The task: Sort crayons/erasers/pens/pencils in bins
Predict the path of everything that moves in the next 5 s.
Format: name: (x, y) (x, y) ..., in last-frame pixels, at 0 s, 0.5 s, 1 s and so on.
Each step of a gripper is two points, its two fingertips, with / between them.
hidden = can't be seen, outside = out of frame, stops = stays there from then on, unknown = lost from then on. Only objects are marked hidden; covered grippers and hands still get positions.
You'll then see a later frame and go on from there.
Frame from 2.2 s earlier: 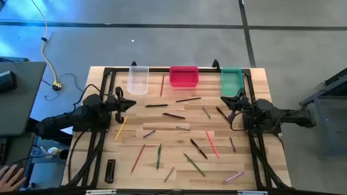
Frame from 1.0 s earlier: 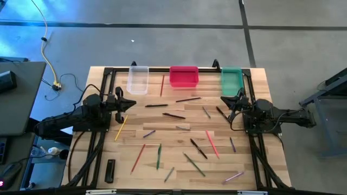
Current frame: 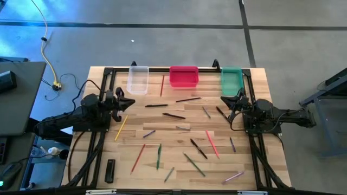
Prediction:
black pen: (174, 116) (174, 116) (174, 116) (174, 116) (174, 116) (174, 116) (174, 116) (173, 116) (173, 112) (180, 90) (183, 73)
robot's left gripper: (135, 101)/(135, 102) (141, 106)/(141, 106) (155, 105)/(155, 105) (170, 110)/(170, 110) (181, 115)/(181, 115) (181, 114)/(180, 118) (179, 116)/(179, 120) (178, 120)/(178, 120) (177, 114)/(177, 115) (185, 84)/(185, 84) (189, 71)/(189, 72)

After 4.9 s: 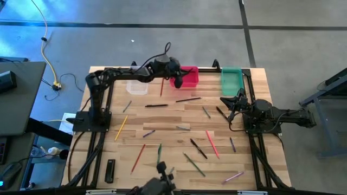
robot's left gripper: (188, 72)/(188, 73) (189, 71)/(189, 71) (187, 73)/(187, 74) (186, 74)/(186, 75) (183, 76)/(183, 76) (182, 75)/(183, 77) (183, 74)/(183, 75) (181, 90)/(181, 90) (182, 83)/(182, 83) (184, 83)/(184, 83) (188, 80)/(188, 80)

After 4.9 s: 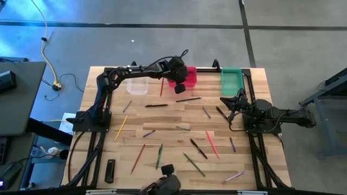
robot's left gripper: (186, 80)/(186, 80) (191, 81)/(191, 81) (185, 83)/(185, 83) (171, 89)/(171, 89) (164, 94)/(164, 94) (157, 96)/(157, 96) (157, 95)/(157, 95) stops
robot's right gripper: (220, 98)/(220, 98) (220, 98)/(220, 98) (220, 98)/(220, 98) (220, 98)/(220, 98) (221, 98)/(221, 98) (219, 96)/(219, 96) (213, 97)/(213, 97) (209, 108)/(210, 107) (209, 117)/(212, 115) stops

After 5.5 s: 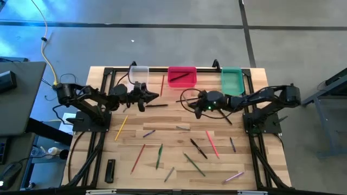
gray crayon: (187, 101) (181, 99) (176, 96) (172, 95) (172, 94) (171, 94) (169, 92) (166, 88) (159, 85) (147, 83) (137, 81)
robot's left gripper: (160, 96)/(160, 96) (167, 91)/(168, 93) (170, 88)/(171, 92) (171, 88)/(171, 90) (171, 89)/(171, 89) (172, 86)/(172, 89) (172, 88)/(172, 90) (172, 88)/(172, 88) (163, 78)/(163, 78) (149, 75)/(149, 75) (142, 79)/(142, 79)
robot's right gripper: (187, 105)/(188, 105) (178, 100)/(178, 100) (174, 98)/(174, 98) (173, 99)/(173, 98) (173, 98)/(173, 98) (172, 99)/(172, 98) (170, 97)/(170, 97) (170, 97)/(170, 94) (172, 97)/(173, 93) (182, 99)/(182, 98) (184, 101)/(184, 101)

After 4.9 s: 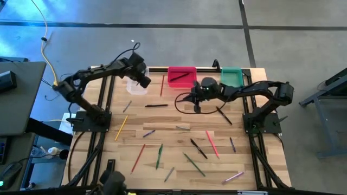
robot's left gripper: (143, 78)/(143, 78) (141, 82)/(141, 83) (140, 83)/(142, 84) (140, 74)/(140, 75) (155, 77)/(155, 77) (157, 88)/(157, 88) (154, 95)/(154, 95) stops
robot's right gripper: (183, 100)/(183, 100) (186, 100)/(186, 100) (187, 100)/(187, 100) (187, 100)/(187, 100) (187, 99)/(187, 99) (187, 100)/(187, 100) (188, 103)/(188, 103) (191, 102)/(191, 98) (192, 101)/(192, 97) (193, 100)/(193, 100) (195, 101)/(195, 100)

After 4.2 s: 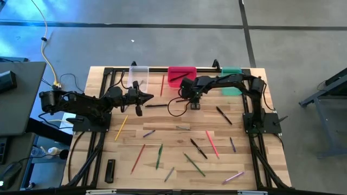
black pencil: (188, 100) (190, 99) (191, 97) (209, 83) (225, 76) (231, 77) (232, 79) (228, 80) (227, 78) (225, 80) (224, 81)
robot's right gripper: (192, 101)/(192, 98) (194, 101)/(194, 101) (196, 100)/(196, 99) (206, 87)/(206, 86) (230, 78)/(231, 77) (231, 79)/(231, 79) (232, 82)/(233, 82) (229, 86)/(230, 86) (227, 83)/(228, 83) (224, 85)/(225, 85) (222, 85)/(223, 85)

